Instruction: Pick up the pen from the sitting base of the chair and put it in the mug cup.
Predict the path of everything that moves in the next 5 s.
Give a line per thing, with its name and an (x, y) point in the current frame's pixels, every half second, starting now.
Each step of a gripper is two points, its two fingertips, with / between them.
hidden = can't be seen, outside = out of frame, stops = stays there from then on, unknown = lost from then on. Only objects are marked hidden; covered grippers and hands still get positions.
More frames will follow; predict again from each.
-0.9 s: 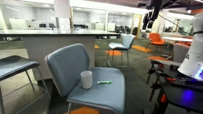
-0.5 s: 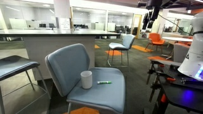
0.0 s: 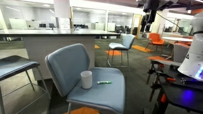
green and white marker pen: (104, 83) (104, 83) (104, 83) (104, 83) (104, 83) (104, 83) (103, 79) (102, 75) (100, 71) (96, 68) (93, 67)
gripper: (142, 32)/(146, 31) (125, 45)/(129, 47) (109, 62)/(111, 66) (106, 72)/(108, 76) (106, 77)/(109, 81) (107, 80)/(110, 84) (108, 83)/(109, 84) (108, 81)/(109, 82) (104, 71)/(105, 72) (99, 66)/(100, 67) (96, 65)/(97, 66)

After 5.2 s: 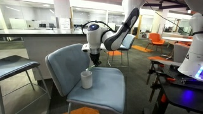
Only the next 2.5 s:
green and white marker pen: (91, 67) (89, 69) (88, 71) (88, 71) hidden hidden
gripper: (95, 65)/(96, 66) (92, 67)/(94, 68) (90, 68)/(92, 69) (89, 67)/(91, 69) (87, 62)/(93, 67) (89, 62)/(95, 67)

